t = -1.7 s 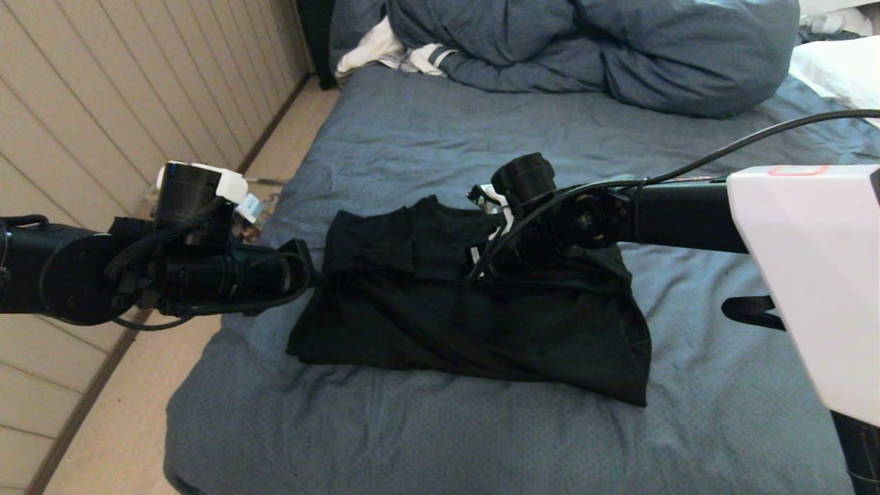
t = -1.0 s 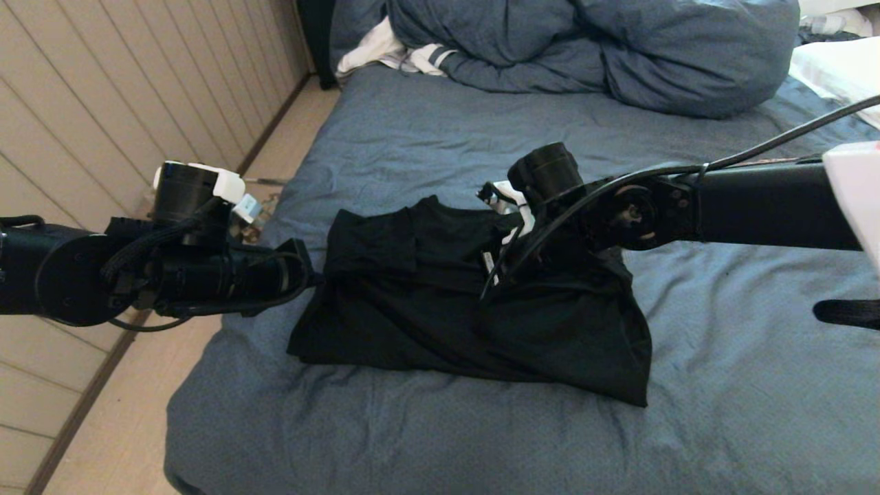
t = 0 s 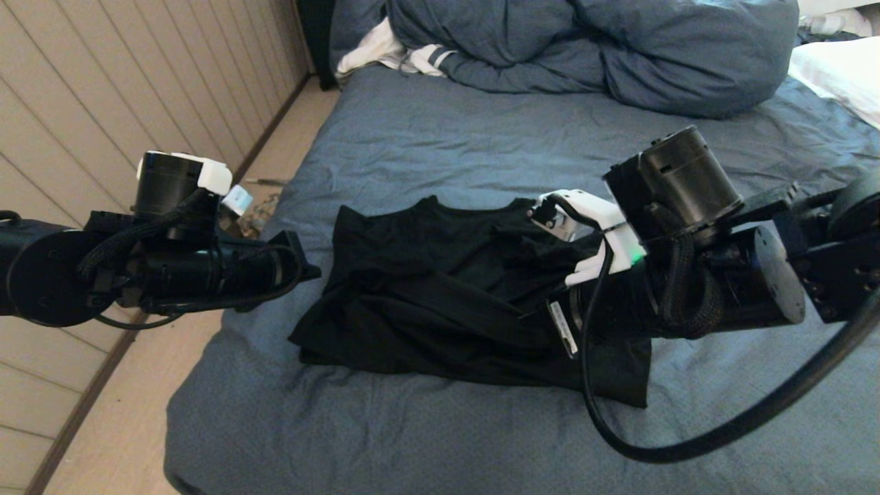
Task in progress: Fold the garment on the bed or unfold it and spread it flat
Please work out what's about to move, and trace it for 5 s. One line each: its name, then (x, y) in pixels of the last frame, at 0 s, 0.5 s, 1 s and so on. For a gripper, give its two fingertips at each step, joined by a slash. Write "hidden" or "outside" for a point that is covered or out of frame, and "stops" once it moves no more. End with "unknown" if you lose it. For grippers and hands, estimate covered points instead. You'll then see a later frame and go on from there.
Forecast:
robot's left gripper: (316, 276)/(316, 276) (315, 274)/(316, 274) (322, 279)/(323, 279) (358, 299)/(359, 299) (383, 299)/(384, 299) (379, 300)/(380, 300) (378, 292)/(379, 292) (375, 297)/(389, 292) (367, 308)/(407, 293) (377, 313)/(422, 299) (400, 312)/(401, 312)
robot's right gripper: (521, 322)/(523, 321) (553, 394)/(554, 392) (558, 405)/(560, 403) (547, 398)/(549, 396) (567, 435)/(568, 433) (561, 442)/(578, 424) (556, 439)/(595, 400) (559, 440)/(608, 396) (558, 444)/(610, 397) (561, 435)/(615, 392) (564, 429)/(619, 387)

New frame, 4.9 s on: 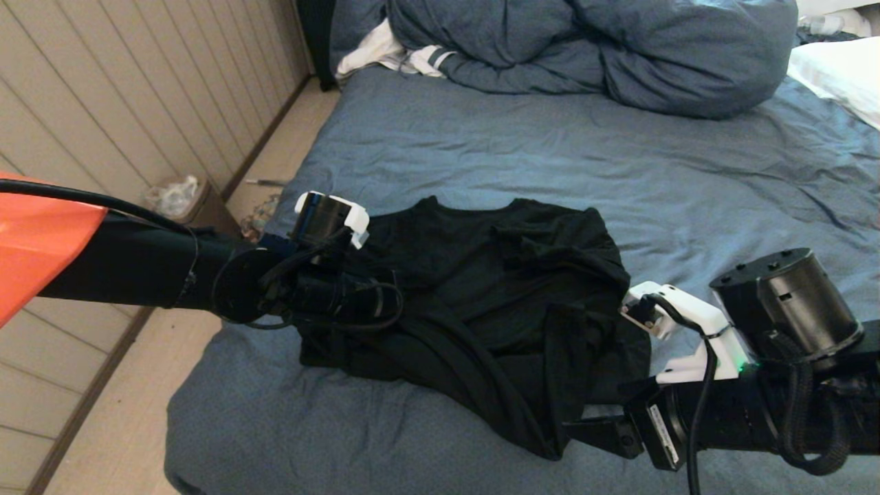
black T-shirt: (485, 311) (485, 311) (485, 311) (485, 311) (485, 311) (485, 311) (485, 311) (485, 312) (483, 315) (480, 328) (480, 335)
robot's left gripper: (401, 311)/(401, 311) (393, 319)/(394, 319) (387, 318)/(388, 318) (387, 322)/(388, 322) (387, 323)/(387, 323) (387, 325)/(388, 324) (386, 325)/(387, 324) (385, 324)/(386, 324) (360, 331)/(361, 331) (302, 374)/(303, 374) (251, 389)/(252, 389)
robot's right gripper: (564, 430)/(618, 388) (581, 389)/(641, 367) (572, 361)/(637, 359) (546, 326)/(607, 327) (550, 322)/(601, 295) (539, 334)/(586, 307) (551, 333)/(575, 319) (570, 335)/(571, 334) (595, 326)/(596, 326) (652, 353)/(654, 351) (736, 387)/(737, 385)

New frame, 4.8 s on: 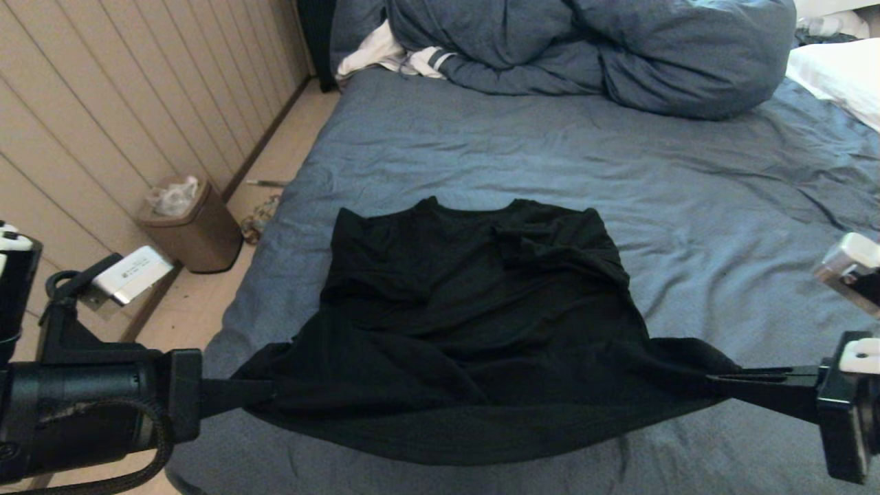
black T-shirt: (478, 341) (482, 326) (485, 312) (481, 288) (469, 253) (471, 252) (472, 261) (474, 272) stops
robot's left gripper: (269, 390)/(270, 390) (226, 391)/(227, 391) (216, 315)/(217, 315) (253, 150)/(254, 149) (283, 120)/(284, 119) (326, 137)/(327, 136) (337, 152)/(338, 151) (342, 185)/(342, 184) (345, 200)/(346, 200) (330, 194)/(355, 185) (315, 173)/(352, 157)
robot's right gripper: (705, 378)/(706, 376) (779, 403)/(780, 400) (811, 359)/(812, 356) (732, 193)/(733, 192) (676, 138)/(678, 138) (633, 134)/(635, 134) (605, 157)/(607, 157) (584, 183)/(586, 183) (577, 197)/(578, 197) (565, 194)/(593, 190) (568, 183)/(609, 179)

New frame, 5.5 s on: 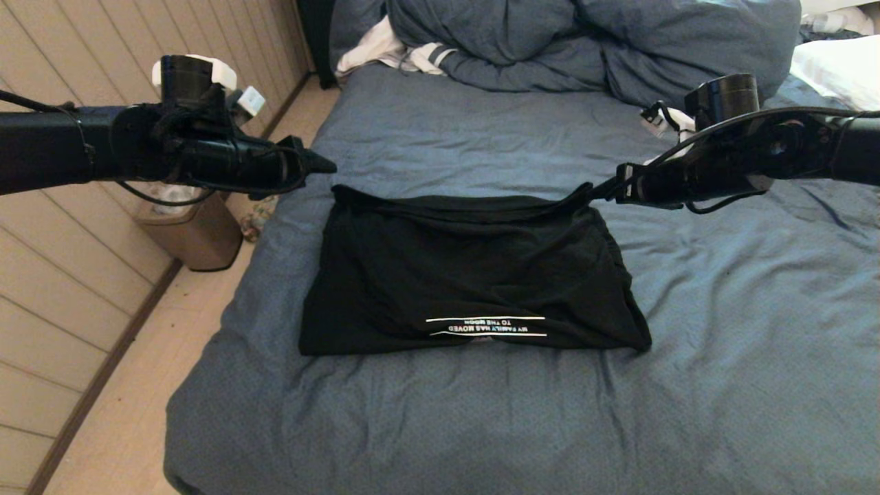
robot's left gripper: (302, 187)/(333, 172) (306, 214)/(307, 214) (309, 232)/(321, 226) (294, 275)/(328, 266) (300, 258)/(337, 248) (306, 249)/(341, 236) (309, 258)/(344, 247) (321, 264)/(355, 255) (336, 269)/(361, 263) (348, 265)/(349, 264) (349, 265)/(350, 264)
robot's right gripper: (586, 195)/(615, 199) (617, 231)/(618, 231) (602, 245)/(620, 248) (590, 254)/(629, 257) (585, 256)/(630, 260) (587, 251)/(635, 257) (587, 253)/(637, 258) (585, 256)/(635, 261) (585, 255)/(635, 260) (583, 258)/(633, 263) (576, 267)/(625, 271)

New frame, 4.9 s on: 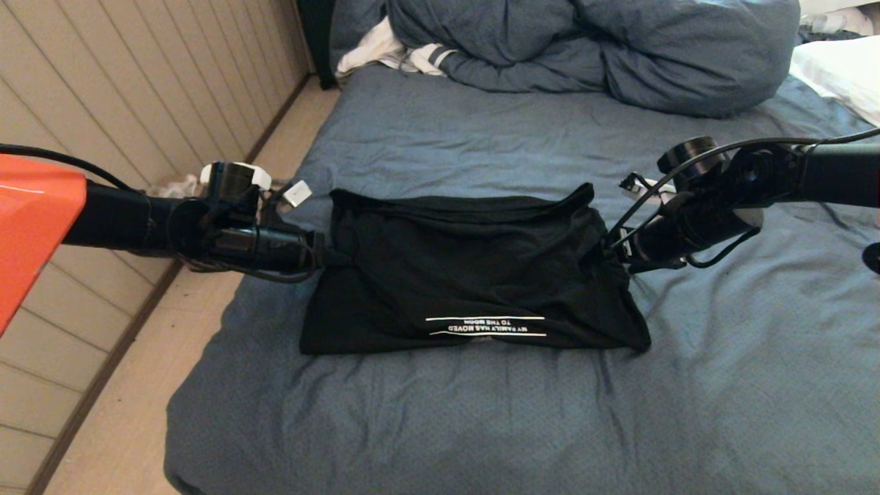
robot's left gripper: (349, 265)/(350, 265) (349, 264)/(350, 264) (355, 265)/(357, 265) (347, 258)/(348, 258) (341, 253)/(342, 253) (330, 261)/(331, 260) (328, 268)/(329, 268) (316, 266)/(335, 260) (283, 264)/(313, 255) (279, 286)/(312, 276) (289, 285)/(322, 277)
robot's right gripper: (577, 265)/(627, 270) (576, 272)/(605, 276) (578, 276)/(580, 277) (583, 271)/(586, 272) (595, 269)/(597, 270) (599, 273)/(601, 274) (603, 275)/(606, 276) (593, 270)/(619, 279) (605, 257)/(642, 272) (618, 292)/(659, 306) (606, 305)/(645, 313)

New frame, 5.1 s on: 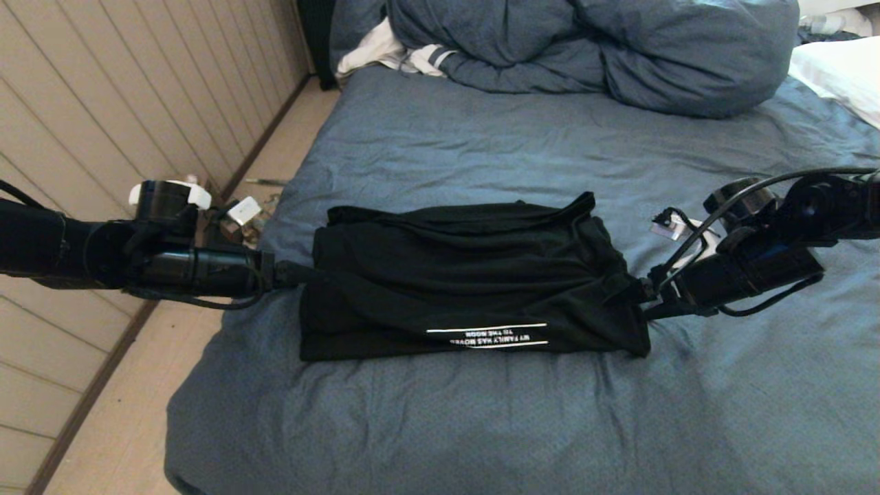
robot's left gripper: (291, 288)/(324, 279) (294, 292)/(327, 283) (294, 292)/(327, 283) (293, 292)/(323, 282) (288, 312)/(314, 302) (293, 322)/(319, 312) (316, 348)/(341, 341) (328, 358)/(354, 352) (324, 345)/(353, 332) (312, 340)/(348, 324) (325, 334)/(362, 320)
robot's right gripper: (602, 308)/(641, 316) (589, 324)/(626, 331) (593, 328)/(613, 331) (604, 330)/(605, 330) (619, 327)/(620, 327) (635, 321)/(637, 321) (638, 318)/(639, 318) (643, 305)/(644, 305) stops

